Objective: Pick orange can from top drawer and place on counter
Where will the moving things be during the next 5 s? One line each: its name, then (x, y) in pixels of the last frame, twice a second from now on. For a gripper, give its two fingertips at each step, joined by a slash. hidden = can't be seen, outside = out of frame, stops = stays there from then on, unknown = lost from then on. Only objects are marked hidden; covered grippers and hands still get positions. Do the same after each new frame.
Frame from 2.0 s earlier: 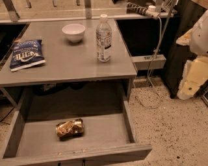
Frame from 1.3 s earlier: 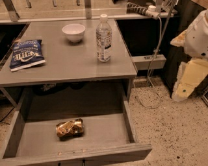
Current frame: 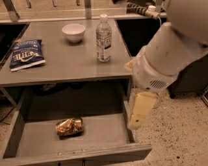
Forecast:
robot gripper with yellow fingers: (132, 127)/(125, 66) (120, 135)/(113, 76) (102, 137)/(97, 82) (86, 136)/(83, 86) (79, 139)/(76, 90) (68, 138)/(69, 93) (63, 139)/(64, 99) (62, 139)/(63, 100) (62, 142)/(63, 102) (64, 145)/(65, 105) (65, 148)/(66, 109)

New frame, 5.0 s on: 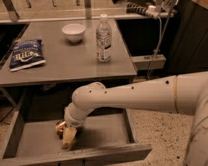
orange can: (70, 127) (70, 128) (69, 129) (70, 128) (74, 126) (77, 122) (77, 117) (74, 103) (72, 89) (69, 77) (65, 69)
robot gripper with yellow fingers: (65, 148)/(66, 109) (64, 142)/(64, 116) (63, 138)/(64, 121) (64, 137)/(65, 121) (68, 134)/(69, 119) (71, 131)/(72, 115) (70, 126)/(72, 110) (66, 112)/(69, 96) (63, 98)/(66, 82) (60, 86)/(63, 70) (57, 77)/(60, 62)

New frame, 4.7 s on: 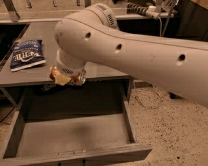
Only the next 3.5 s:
orange can: (68, 76) (63, 66) (63, 61) (64, 59) (65, 60) (67, 60) (69, 59) (70, 59)
robot gripper with yellow fingers: (59, 84)/(62, 68) (56, 74)/(59, 59) (56, 68)/(59, 54) (57, 66)/(61, 52) (58, 66)/(62, 53) (57, 70)/(61, 48) (55, 73)/(60, 44) (55, 75)/(60, 41)

